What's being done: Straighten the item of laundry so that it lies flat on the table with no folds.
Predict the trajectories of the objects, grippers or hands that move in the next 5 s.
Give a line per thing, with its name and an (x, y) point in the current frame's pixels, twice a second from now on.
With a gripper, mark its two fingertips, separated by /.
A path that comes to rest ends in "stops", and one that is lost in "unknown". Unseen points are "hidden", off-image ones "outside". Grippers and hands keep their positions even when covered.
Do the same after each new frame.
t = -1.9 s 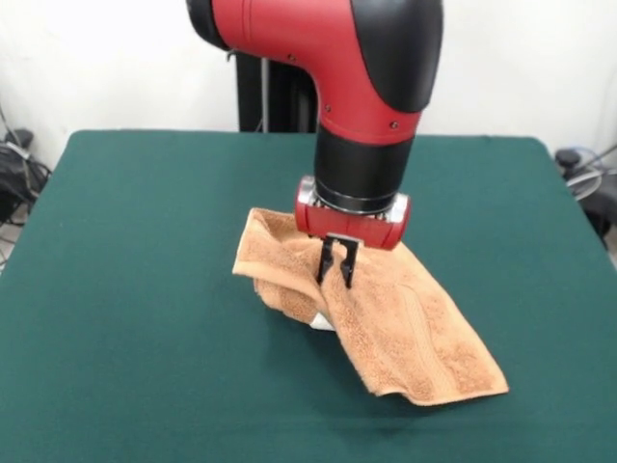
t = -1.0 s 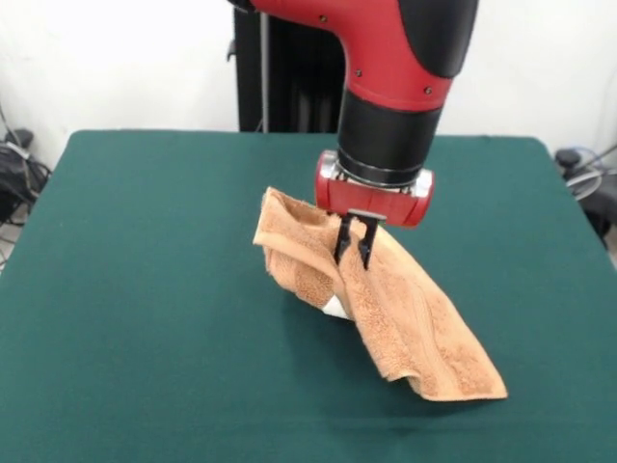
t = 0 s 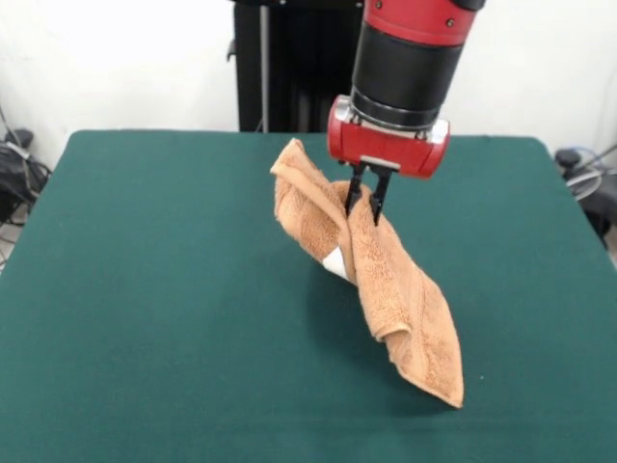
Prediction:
orange towel: (374, 273) (382, 261) (380, 238) (378, 219) (392, 193) (401, 180) (397, 182) (368, 259) (355, 293) stops
gripper: (363, 228)/(362, 228) (373, 211)/(372, 211) (377, 191)/(376, 191) (375, 169)/(374, 169) (391, 142)/(390, 142) (406, 124)/(405, 124) (402, 126)/(400, 126) (413, 131)/(370, 121) (411, 132)/(368, 121) (382, 159)/(342, 147) (351, 208)/(314, 197)

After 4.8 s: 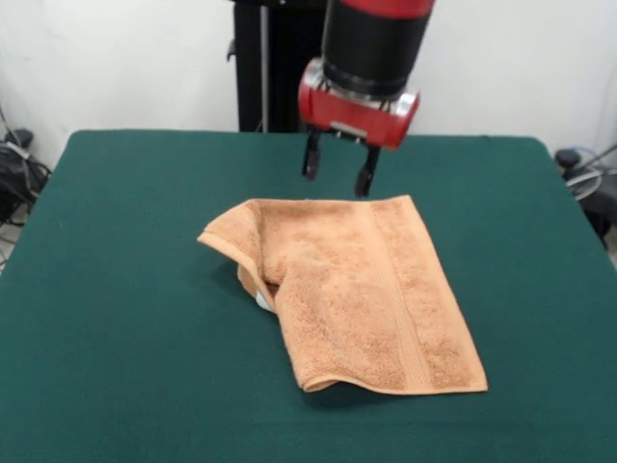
gripper: (359, 186)/(321, 174) (350, 228)/(314, 216) (354, 233)/(319, 222) (342, 236)/(308, 225) (313, 239)/(280, 227) (299, 239)/(267, 227) (302, 244)/(269, 232) (274, 254)/(242, 241) (231, 258)/(199, 244) (228, 270)/(195, 257) (251, 299)/(218, 288)

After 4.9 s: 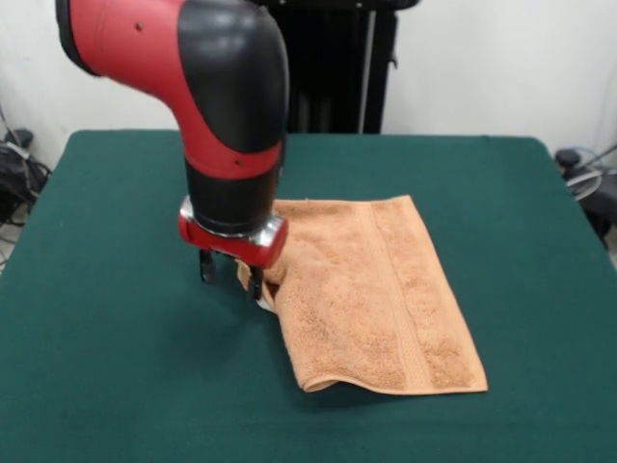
gripper: (255, 303)/(221, 292) (270, 312)/(235, 304) (264, 309)/(227, 302) (263, 299)/(224, 293) (269, 284)/(231, 279) (288, 285)/(251, 283) (293, 289)/(256, 287) (273, 287)/(236, 285) (266, 272)/(231, 270) (274, 263)/(240, 262) (257, 263)/(257, 263)

